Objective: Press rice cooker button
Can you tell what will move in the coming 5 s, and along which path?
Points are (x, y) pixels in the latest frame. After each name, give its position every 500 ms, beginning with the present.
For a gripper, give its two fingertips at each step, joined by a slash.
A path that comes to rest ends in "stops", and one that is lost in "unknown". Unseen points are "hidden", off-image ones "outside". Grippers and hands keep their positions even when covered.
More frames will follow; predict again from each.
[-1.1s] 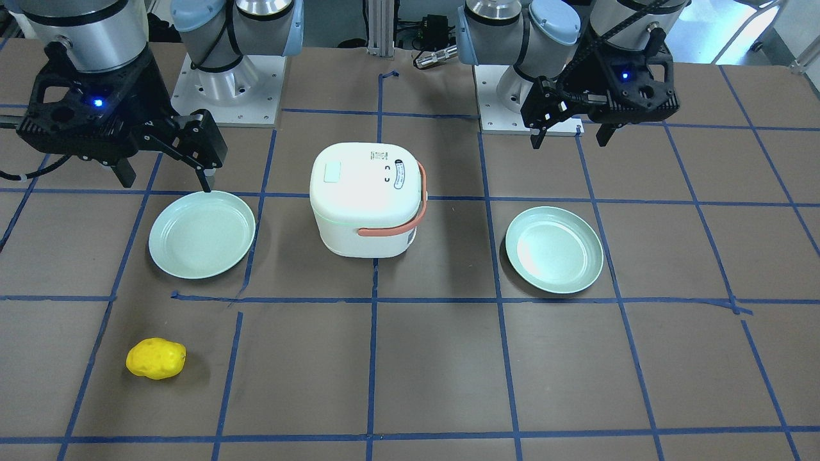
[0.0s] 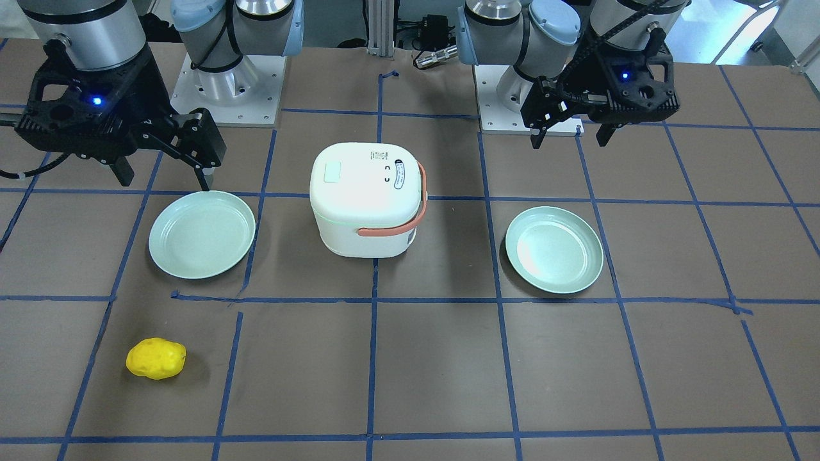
robot's right gripper: (205, 186)/(131, 181) (204, 184)/(130, 179) (206, 182)/(132, 177) (203, 183)/(175, 182) (239, 183)/(236, 182) (302, 186)/(301, 186) (329, 182)/(329, 182) (333, 174)/(333, 174) (332, 172)/(332, 172) (333, 173)/(332, 173) (335, 172)/(325, 171)

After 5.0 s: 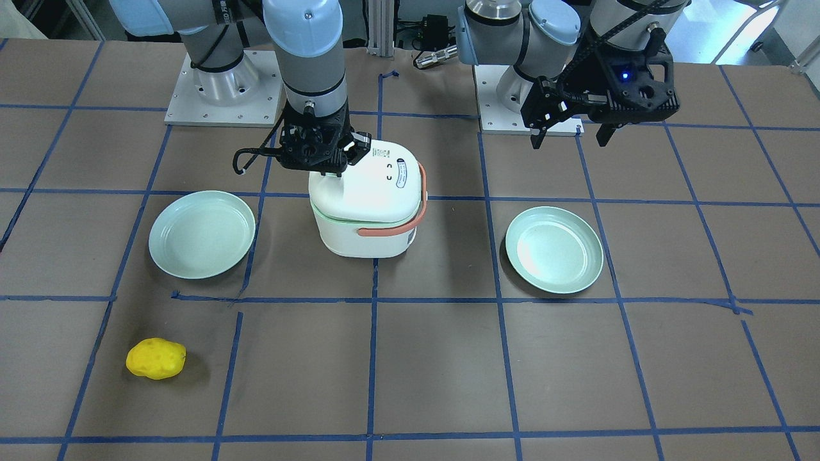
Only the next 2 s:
robot's right gripper: (335, 172)/(327, 171) (318, 173)/(266, 168) (225, 188)/(153, 184) (179, 190)/(104, 184) (181, 190)/(106, 186)

